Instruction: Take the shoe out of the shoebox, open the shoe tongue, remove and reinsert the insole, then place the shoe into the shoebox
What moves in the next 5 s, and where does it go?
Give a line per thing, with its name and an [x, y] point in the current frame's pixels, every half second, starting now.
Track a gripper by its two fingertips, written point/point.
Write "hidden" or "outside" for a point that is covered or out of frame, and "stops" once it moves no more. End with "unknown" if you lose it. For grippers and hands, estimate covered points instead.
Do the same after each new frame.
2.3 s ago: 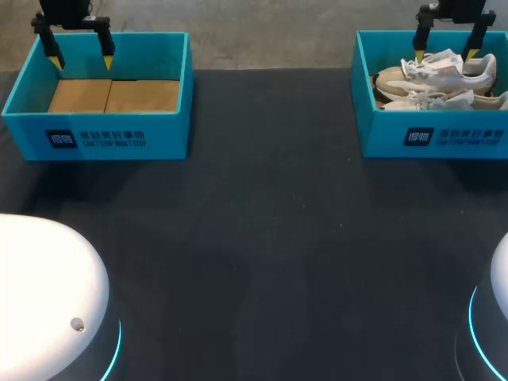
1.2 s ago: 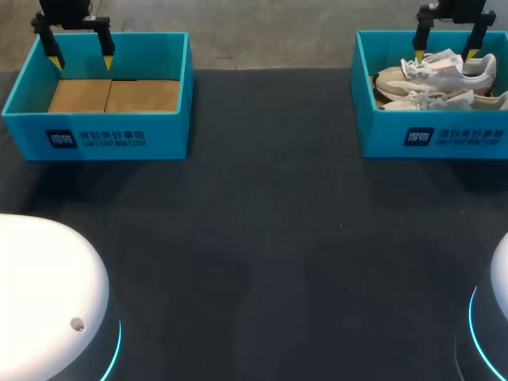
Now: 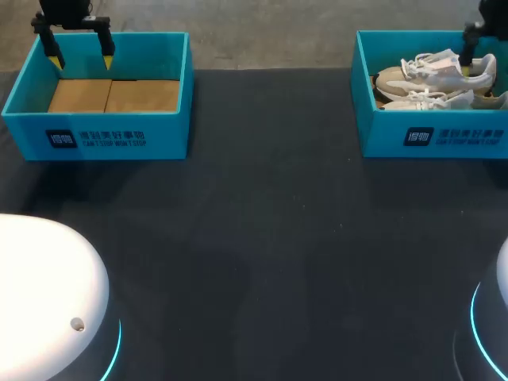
white sneaker: [448, 113] [448, 113] [448, 113] [448, 113] [448, 113] [446, 113] [438, 114] [439, 105] [442, 91] [448, 72] [452, 57]
robot's right gripper: [467, 78]/[506, 76] [480, 96]/outside [480, 104]/outside [486, 109]/outside [490, 113]/outside [501, 115]/outside [494, 112]/[500, 113] [491, 100]/[496, 100] [506, 80]/outside outside outside

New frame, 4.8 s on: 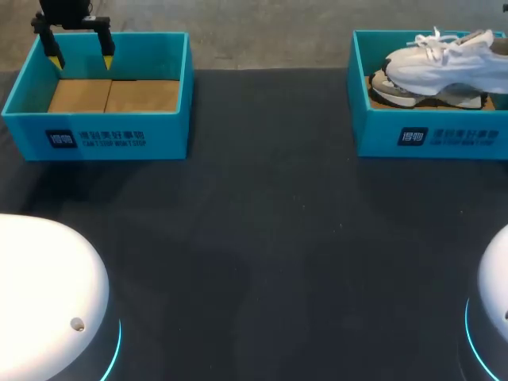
white sneaker: [455, 64] [448, 47] [429, 61] [402, 100] [367, 144] [363, 148] [329, 188] [294, 213] [276, 237] [273, 248] [278, 249]
robot's right gripper: outside outside outside [486, 86]/[491, 86] [448, 134]/[453, 134] [447, 139]/[451, 140] [409, 181]/[414, 181] [369, 209]/[373, 210] [348, 232]/[352, 232] [347, 238]/[351, 239] [346, 238]/[359, 238]

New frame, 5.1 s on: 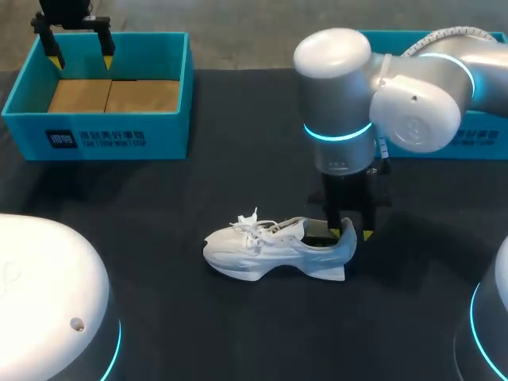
robot's right gripper: [343, 235]/[364, 236] [334, 210]/[382, 210] [356, 207]/[405, 197] [379, 209]/[421, 188] [391, 218]/[423, 193] [400, 222]/[409, 196] [387, 240]/[388, 207] [383, 259]/[385, 221] [385, 267]/[387, 229] [377, 256]/[377, 220] [384, 262]/[383, 227]

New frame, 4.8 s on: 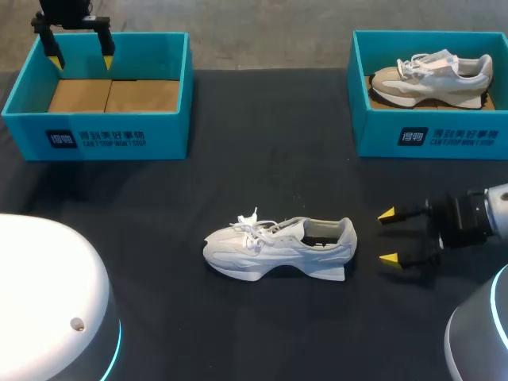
robot's left gripper: [66, 66]/[107, 65] [66, 66]/[107, 65] [66, 66]/[107, 65] [66, 66]/[107, 65] [66, 66]/[107, 65] [66, 66]/[107, 65] [66, 66]/[107, 65] [66, 66]/[107, 65] [66, 66]/[107, 65] [66, 66]/[107, 65] [80, 66]/[122, 64]
robot's right gripper: [381, 258]/[380, 223] [382, 263]/[381, 228] [367, 269]/[366, 233] [348, 269]/[349, 233] [339, 268]/[340, 233] [334, 266]/[336, 231] [324, 268]/[326, 233] [318, 266]/[320, 232] stops

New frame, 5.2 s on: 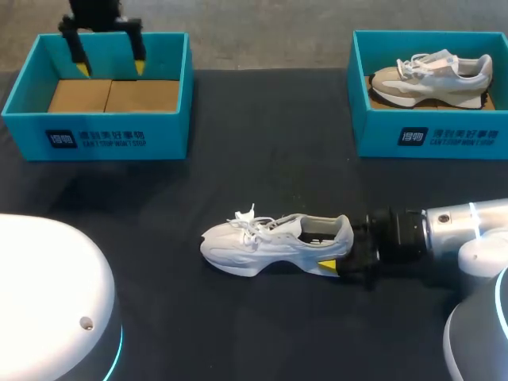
robot's left gripper: [95, 75]/[139, 73] [133, 117]/[179, 115] [155, 139]/[202, 137] [159, 141]/[206, 140] [204, 160]/[250, 165] [243, 175]/[288, 184] [266, 194]/[310, 206] [270, 211]/[312, 225] [271, 218]/[312, 233] [260, 216]/[301, 229] [258, 212]/[285, 219]

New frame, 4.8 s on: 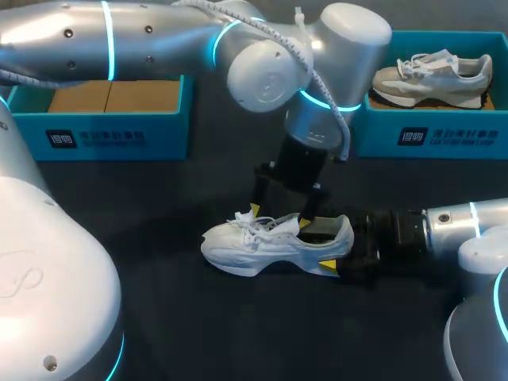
robot's left gripper: [258, 213]/[295, 224] [255, 210]/[279, 216] [261, 211]/[263, 212] [250, 209]/[251, 209] [234, 212]/[235, 212] [218, 221]/[220, 220] [215, 227]/[217, 227] [213, 199]/[235, 197] [224, 174]/[239, 179] [243, 169]/[243, 169] [249, 171]/[249, 171]

